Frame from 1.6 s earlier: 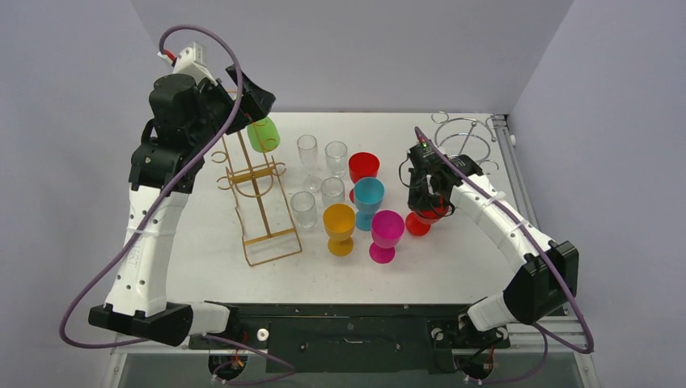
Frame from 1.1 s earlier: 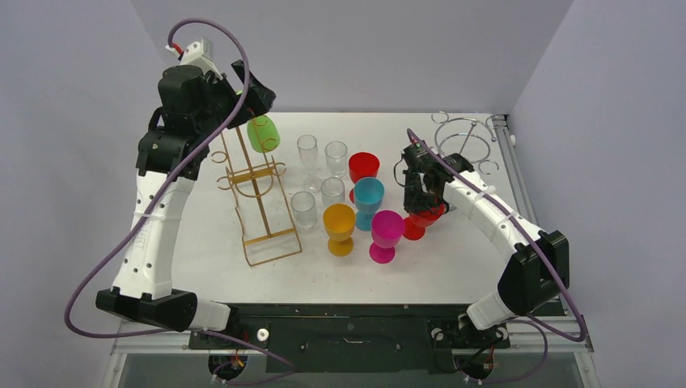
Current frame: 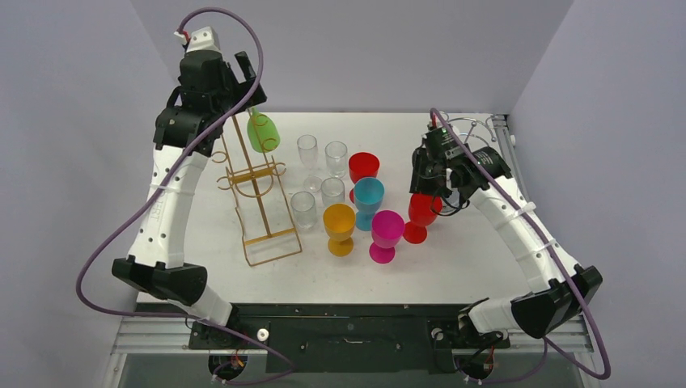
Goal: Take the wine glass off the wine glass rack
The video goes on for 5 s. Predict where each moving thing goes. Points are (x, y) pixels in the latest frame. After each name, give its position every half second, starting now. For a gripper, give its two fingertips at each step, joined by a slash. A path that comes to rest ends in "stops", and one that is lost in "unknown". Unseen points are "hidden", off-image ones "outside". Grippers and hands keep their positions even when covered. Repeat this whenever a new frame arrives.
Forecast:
robot's left gripper: (225, 100)/(258, 88) (225, 88)/(251, 79) (219, 95)/(238, 85) (221, 99)/(233, 90) (228, 98)/(236, 90) (231, 98)/(239, 91) (234, 97)/(240, 91) (239, 96)/(241, 93) (239, 96)/(242, 94) (239, 97)/(241, 95) (245, 96)/(248, 95)
robot's right gripper: (413, 190)/(423, 191) (400, 150)/(411, 153) (378, 135)/(389, 138) (372, 134)/(382, 137) (368, 135)/(379, 139) (367, 136)/(378, 139) (366, 136)/(377, 139) (365, 135)/(376, 139) (336, 116)/(346, 120) (285, 100)/(297, 106) (275, 96)/(285, 102)

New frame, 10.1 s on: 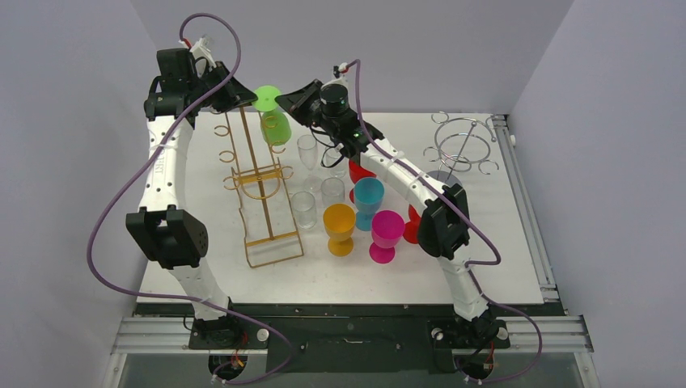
green wine glass: (273, 120) (272, 116) (270, 112) (276, 108) (290, 102) (308, 96) (330, 86) (353, 76) (376, 66) (372, 70) (367, 91)
robot's left gripper: (255, 98)/(256, 98) (251, 98)/(257, 94) (247, 98)/(259, 91) (246, 97)/(259, 87) (243, 91)/(259, 79) (242, 81)/(258, 68) (290, 75)/(299, 66) (331, 77)/(334, 73) (342, 72)/(340, 70) (347, 74)/(347, 74) (345, 92)/(345, 92)
robot's right gripper: (275, 98)/(275, 98) (273, 93)/(273, 93) (273, 89)/(273, 89) (280, 88)/(280, 88) (292, 82)/(292, 82) (317, 73)/(317, 73) (382, 55)/(382, 55) (422, 60)/(422, 60) (432, 61)/(432, 61) (431, 62)/(431, 62) (468, 69)/(463, 87)

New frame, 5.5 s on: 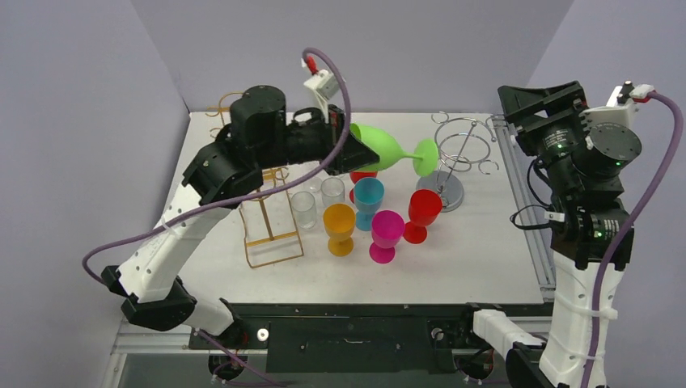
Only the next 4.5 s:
green wine glass: (388, 150) (424, 213) (429, 235) (427, 248) (427, 255) stops
robot's left gripper: (379, 156)/(379, 156) (419, 219)/(419, 219) (428, 244)/(428, 244) (429, 257)/(429, 257) (430, 264)/(430, 264) (429, 263)/(431, 267) (430, 256)/(437, 267) (423, 218)/(442, 241) (324, 128)/(359, 137) (279, 124)/(316, 124)
robot's right gripper: (504, 88)/(513, 107) (530, 95)/(544, 118) (541, 121)/(557, 146) (542, 133)/(556, 158) (545, 134)/(560, 159) (544, 134)/(558, 159) (544, 133)/(558, 158) (540, 129)/(555, 154) (484, 121)/(504, 139) (452, 124)/(475, 139)

